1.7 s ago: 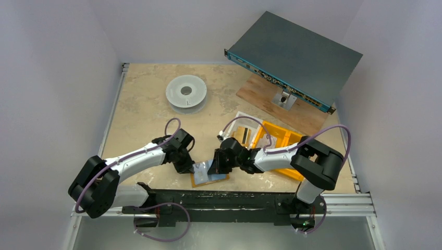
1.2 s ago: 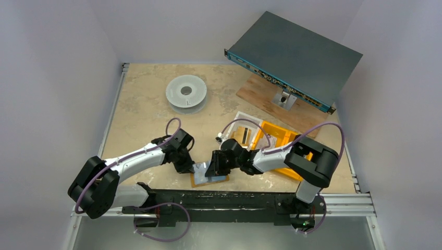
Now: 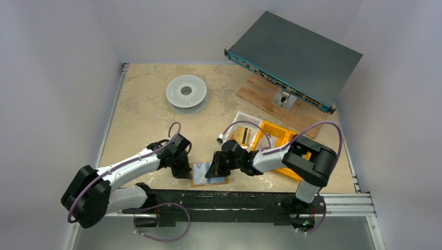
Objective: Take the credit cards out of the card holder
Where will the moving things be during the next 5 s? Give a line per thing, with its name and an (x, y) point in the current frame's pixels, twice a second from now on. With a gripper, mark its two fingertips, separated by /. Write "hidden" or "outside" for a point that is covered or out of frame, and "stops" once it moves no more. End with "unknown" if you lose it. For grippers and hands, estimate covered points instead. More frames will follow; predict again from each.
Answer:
orange card holder with blue sleeves: (209, 174) (209, 173) (210, 173) (210, 173) (210, 173) (208, 171) (204, 171) stops
silver credit card: (202, 173) (203, 172) (204, 171) (206, 171) (206, 171) (209, 169) (214, 166) (220, 160) (228, 152) (245, 149) (262, 146)
robot's left gripper: (192, 177)/(192, 177) (194, 177)/(194, 177) (194, 177)/(194, 177) (194, 177)/(194, 177) (194, 177)/(194, 177) (191, 176)/(191, 176) (187, 176)/(187, 176) (188, 167)/(189, 166) (182, 160)/(193, 156) (182, 156)/(196, 153) (182, 156)/(196, 153)
robot's right gripper: (206, 176)/(206, 176) (207, 175)/(207, 175) (209, 174)/(209, 174) (208, 173)/(212, 174) (207, 174)/(208, 174) (212, 171)/(212, 171) (216, 169)/(216, 169) (218, 163)/(218, 163) (230, 153)/(230, 153) (264, 139)/(264, 139) (273, 138)/(273, 138)

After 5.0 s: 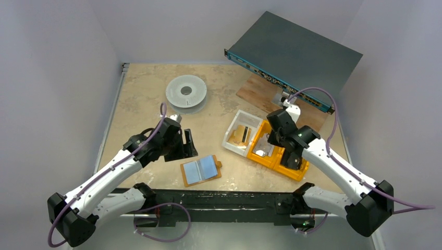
robot's left gripper: (182, 156)/(196, 153) (184, 156)/(198, 153) (184, 157)/(198, 154) (182, 159)/(196, 156) (174, 162)/(187, 157) (168, 166)/(181, 159) (167, 165)/(179, 156) (168, 165)/(180, 156) (172, 166)/(184, 158) (182, 171)/(190, 167) (187, 173)/(192, 170)
robot's right gripper: (273, 137)/(273, 137) (265, 139)/(268, 140) (258, 138)/(267, 140) (241, 148)/(250, 148) (208, 167)/(218, 163) (192, 174)/(202, 169) (191, 172)/(201, 167) (190, 175)/(199, 171) (196, 172)/(198, 171) stops

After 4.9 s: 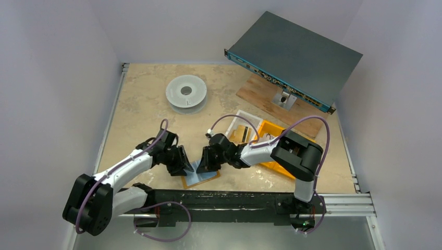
robot's left gripper: (187, 174)/(192, 171) (189, 172)/(191, 171) (191, 170)/(191, 170) (192, 170)/(192, 170) (188, 170)/(191, 169) (191, 170)/(194, 169) (191, 177)/(194, 175) (194, 176)/(194, 176) (191, 167)/(191, 167) (202, 167)/(204, 167) (209, 167)/(211, 166)
robot's right gripper: (198, 171)/(199, 171) (199, 170)/(202, 170) (200, 167)/(204, 167) (199, 172)/(200, 172) (202, 172)/(202, 172) (201, 173)/(201, 173) (200, 173)/(200, 173) (201, 173)/(201, 173) (200, 164)/(207, 164) (208, 157)/(216, 157) (214, 158)/(222, 158)

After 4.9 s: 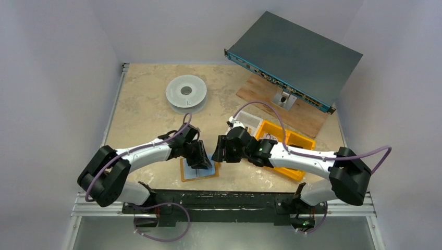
robot's left gripper: (208, 167)/(211, 166) (209, 168)/(211, 167) (206, 165)/(210, 163) (192, 161)/(195, 160) (182, 171)/(184, 170) (172, 161)/(177, 156) (173, 160)/(178, 155) (175, 163)/(180, 158) (181, 167)/(186, 163) (181, 169)/(186, 166) (183, 169)/(188, 166)
robot's right gripper: (213, 157)/(221, 158) (215, 161)/(218, 161) (213, 166)/(215, 166) (205, 168)/(206, 168) (194, 166)/(198, 166) (189, 172)/(197, 168) (187, 172)/(196, 167) (192, 170)/(194, 169) stops

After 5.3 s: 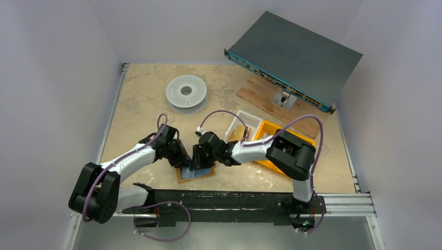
robot's left gripper: (190, 165)/(192, 163) (192, 162)/(193, 161) (190, 163)/(191, 162) (181, 165)/(185, 162) (177, 171)/(182, 168) (180, 173)/(185, 170) (183, 173)/(188, 169) (186, 171)/(192, 167) (190, 169)/(194, 166) (194, 167)/(194, 167) (186, 169)/(186, 169)

